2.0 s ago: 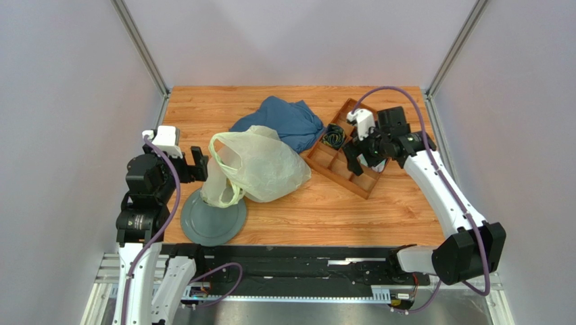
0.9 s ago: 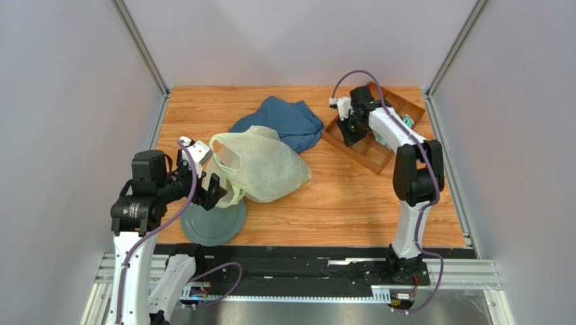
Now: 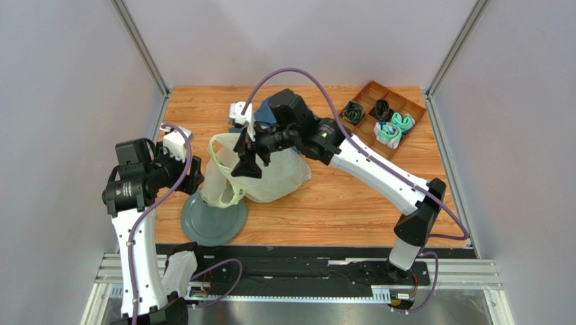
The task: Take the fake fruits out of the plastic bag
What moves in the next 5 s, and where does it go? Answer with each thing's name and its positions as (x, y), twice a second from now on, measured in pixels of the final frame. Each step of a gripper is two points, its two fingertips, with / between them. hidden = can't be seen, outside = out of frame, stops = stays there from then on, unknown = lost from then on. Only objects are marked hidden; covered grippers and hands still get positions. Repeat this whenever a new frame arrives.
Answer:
pale green plastic bag: (256, 166) (256, 166) (257, 166) (256, 165) (253, 161) (254, 164) (254, 167) (254, 169) (257, 160) (259, 139) (259, 148)
blue cloth: (281, 123) (281, 123) (281, 123) (281, 123) (281, 123) (278, 117) (271, 108) stops
yellow fake lemon: hidden hidden hidden hidden (239, 174) (238, 179) (237, 180) (237, 181) hidden hidden (269, 166)
cluster of small brown fake fruits: hidden hidden hidden hidden hidden hidden hidden hidden (240, 170) hidden (246, 150)
robot's left gripper: (182, 169)/(204, 178) (183, 173)/(202, 182) (201, 173)/(216, 183) (220, 166)/(220, 166) (194, 126)/(194, 126) (197, 134)/(197, 134) (203, 136)/(203, 136) (206, 140)/(206, 140) (210, 133)/(210, 133) (203, 92)/(214, 94) (170, 122)/(197, 122)
robot's right gripper: (233, 171)/(236, 149) (219, 184)/(224, 163) (238, 145)/(239, 142) (262, 138)/(271, 118) (301, 135)/(303, 133) (304, 127)/(304, 126) (299, 120)/(309, 100) (294, 168)/(300, 154) (297, 146)/(297, 146) (301, 116)/(313, 102) (300, 160)/(306, 146)

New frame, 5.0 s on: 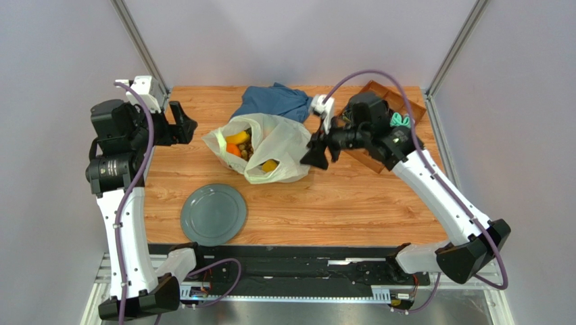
pale green plastic bag: (259, 149) (261, 149) (263, 148) (265, 149) (269, 151) (270, 152) (272, 152) (273, 152) (277, 150) (283, 150) (285, 152)
grey round plate: (213, 214) (213, 214) (213, 214) (235, 218) (274, 221) (286, 216) stops
cluster of small brown fake fruits: (246, 150) (246, 150) (248, 147) (253, 147) (258, 149) (257, 149) (256, 149) (255, 149) (255, 149) stops
robot's left gripper: (170, 122)/(197, 122) (168, 124)/(192, 120) (168, 134)/(193, 131) (173, 136)/(197, 134) (180, 134)/(202, 132) (205, 160)/(224, 161) (236, 171)/(252, 179) (244, 170)/(248, 172) (243, 167)/(243, 167) (252, 160)/(252, 160) (253, 157)/(253, 157)
robot's right gripper: (300, 160)/(306, 146) (253, 226)/(259, 220) (234, 217)/(246, 218) (265, 217)/(265, 217) (318, 202)/(318, 202) (309, 171)/(327, 164) (306, 196)/(307, 171) (298, 210)/(289, 188) (303, 141)/(303, 140) (332, 143)/(351, 122) (272, 151)/(275, 134)

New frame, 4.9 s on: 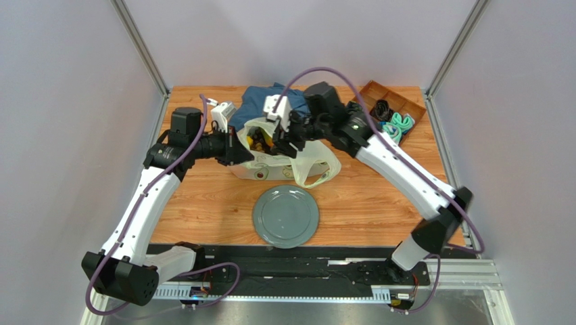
green and orange fake mango: (272, 140) (274, 143) (276, 143) (278, 143) (280, 146) (283, 145) (283, 145) (284, 145) (285, 144) hidden (299, 142)
green netted fake melon: hidden (304, 155) (304, 150) (304, 147) (305, 149) (308, 145) (309, 143) (309, 141) hidden hidden hidden
robot's left gripper: (254, 157)/(254, 157) (246, 155)/(246, 155) (247, 163)/(247, 163) (252, 153)/(252, 153) (252, 152)/(252, 152) (253, 150)/(253, 150) (254, 151)/(254, 151) (255, 147)/(255, 147) (255, 144)/(255, 144) (255, 144)/(255, 144) (227, 116)/(227, 116)
robot's right gripper: (273, 149)/(277, 131) (272, 152)/(275, 144) (329, 116)/(340, 107) (282, 140)/(285, 130) (286, 157)/(291, 135) (306, 150)/(313, 127) (304, 137)/(308, 126) (296, 140)/(301, 121) (306, 144)/(309, 121) (319, 152)/(319, 142) (325, 136)/(327, 125)

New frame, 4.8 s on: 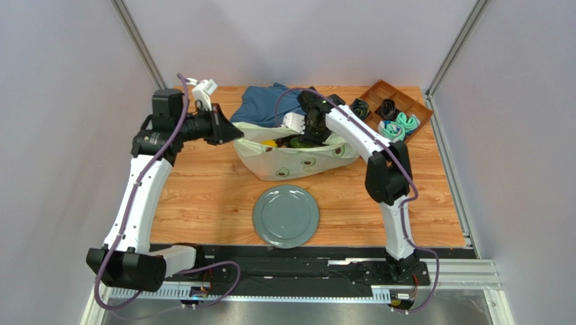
pale green plastic bag: (292, 152) (263, 125) (258, 140) (261, 157) (260, 161) (261, 163) (265, 158) (264, 158) (263, 158) (261, 158) (256, 165)
green and orange fake mango: (299, 142) hidden (262, 153) hidden hidden (262, 157) (264, 153) hidden hidden hidden hidden
yellow fake lemon: hidden hidden (258, 163) (258, 167) (257, 175) (257, 176) (261, 172) hidden hidden hidden hidden
robot's left gripper: (242, 133)/(242, 133) (215, 73)/(215, 73) (232, 141)/(232, 141) (230, 142)/(230, 142) (232, 140)/(232, 140) (234, 145)/(234, 145) (239, 143)/(239, 143) (239, 142)/(239, 142) (239, 146)/(239, 146) (225, 178)/(225, 178) (209, 185)/(209, 185)
robot's right gripper: (324, 145)/(326, 135) (318, 96)/(324, 87) (322, 150)/(330, 136) (291, 160)/(295, 141) (278, 174)/(274, 165) (292, 178)/(286, 167) (297, 159)/(290, 143) (290, 164)/(279, 148) (277, 157)/(270, 147) (261, 189)/(259, 178) (251, 171)/(257, 155)

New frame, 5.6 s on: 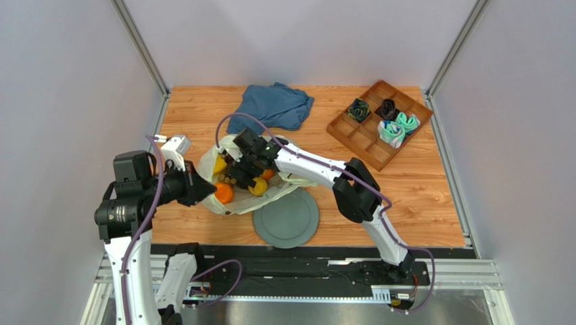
green and orange fake mango: (260, 172) (257, 173) (251, 173) (254, 175) (255, 179) (251, 178) (270, 183) (294, 196) (294, 205) (286, 211) (286, 212)
fake orange: (224, 193) (223, 195) (223, 197) (224, 201) (225, 205) (226, 208) hidden hidden hidden hidden (231, 207)
cluster of small brown fake fruits: (228, 177) (226, 179) (225, 178) (228, 185) (226, 189) (226, 189) hidden hidden (234, 186) (233, 190) (232, 192)
robot's left gripper: (216, 187)/(216, 187) (215, 191)/(215, 191) (216, 190)/(216, 190) (212, 190)/(212, 190) (213, 195)/(213, 195) (210, 181)/(210, 181) (211, 157)/(211, 157) (208, 151)/(208, 151) (209, 162)/(209, 162) (219, 181)/(219, 181) (224, 187)/(224, 187)
robot's right gripper: (249, 181)/(259, 159) (249, 180)/(259, 160) (251, 170)/(252, 167) (246, 179)/(255, 159) (243, 185)/(249, 172) (246, 181)/(250, 167) (267, 191)/(267, 174) (307, 219)/(302, 202) (289, 213)/(286, 187) (252, 172)/(253, 157) (276, 175)/(279, 168)

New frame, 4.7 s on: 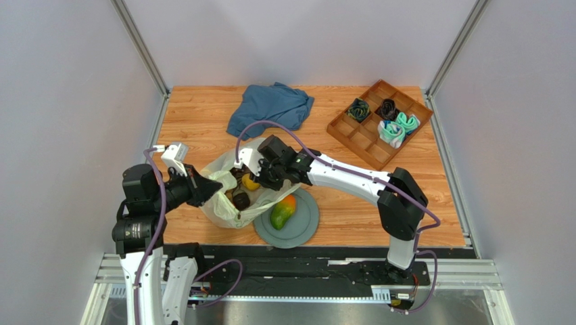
pale green plastic bag: (244, 185) (245, 188) (240, 186) (232, 182) (232, 182) (234, 185) (231, 186) (232, 189) (235, 193) (228, 188) (223, 180)
green netted fake melon: hidden hidden hidden hidden (249, 158) (251, 163) hidden hidden (248, 194) (259, 190) (284, 197)
fake orange: hidden (230, 211) (230, 215) (232, 216) hidden (224, 219) (228, 218) (231, 218) hidden hidden (217, 219)
yellow fake lemon: (251, 182) (252, 183) (246, 185) (237, 184) hidden hidden hidden (227, 188) (224, 202) hidden hidden
cluster of small brown fake fruits: (232, 192) (233, 194) hidden hidden (222, 206) (222, 204) hidden hidden hidden hidden hidden
robot's left gripper: (221, 183)/(221, 183) (228, 208)/(228, 208) (224, 227)/(224, 227) (223, 224)/(223, 224) (215, 217)/(215, 217) (213, 218)/(213, 218) (211, 218)/(211, 218) (210, 212)/(210, 212) (206, 184)/(206, 184) (212, 149)/(212, 149) (207, 121)/(207, 121)
robot's right gripper: (264, 185)/(265, 182) (285, 174)/(294, 163) (263, 188)/(279, 174) (230, 185)/(243, 167) (230, 185)/(240, 169) (241, 192)/(253, 176) (243, 183)/(244, 182) (238, 165)/(239, 163) (244, 181)/(244, 180) (252, 157)/(252, 156) (296, 173)/(296, 172)

